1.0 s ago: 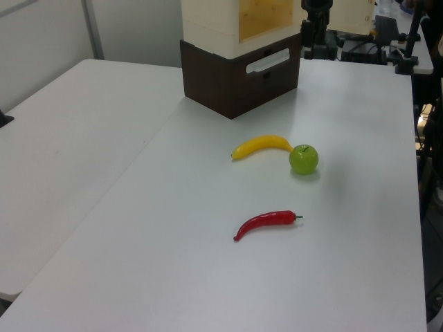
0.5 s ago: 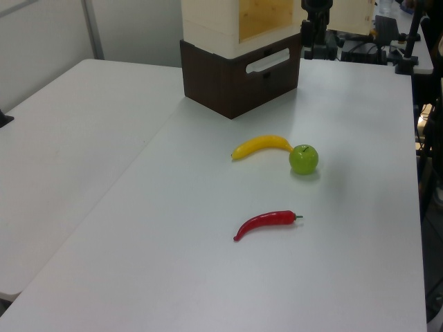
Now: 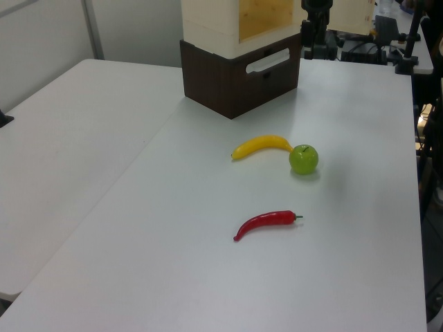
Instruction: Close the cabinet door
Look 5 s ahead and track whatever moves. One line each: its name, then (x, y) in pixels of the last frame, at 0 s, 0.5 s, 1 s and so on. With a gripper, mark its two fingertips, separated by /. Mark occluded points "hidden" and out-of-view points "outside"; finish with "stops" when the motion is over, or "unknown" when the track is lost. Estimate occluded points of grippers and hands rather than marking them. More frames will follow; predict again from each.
cream cabinet door: (337, 11) (337, 11) (337, 11) (337, 11) (337, 11) (337, 11) (337, 11) (337, 11) (337, 11) (320, 15) (281, 15)
gripper: (320, 45)/(310, 59) (320, 45)/(310, 59) (317, 54)/(315, 57) (321, 45)/(321, 45) (333, 8)/(333, 8) outside outside outside outside outside outside

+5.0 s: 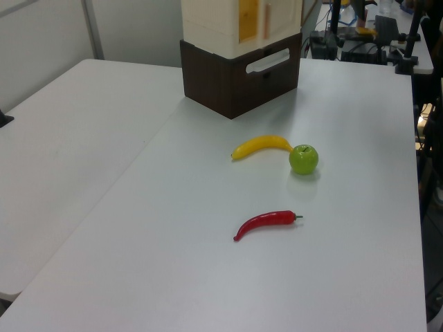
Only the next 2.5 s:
cream cabinet door: (279, 15) (271, 13) stops
gripper: outside outside (290, 7)/(290, 7) (294, 33)/(294, 33) (307, 50)/(307, 50) (320, 48)/(315, 58)

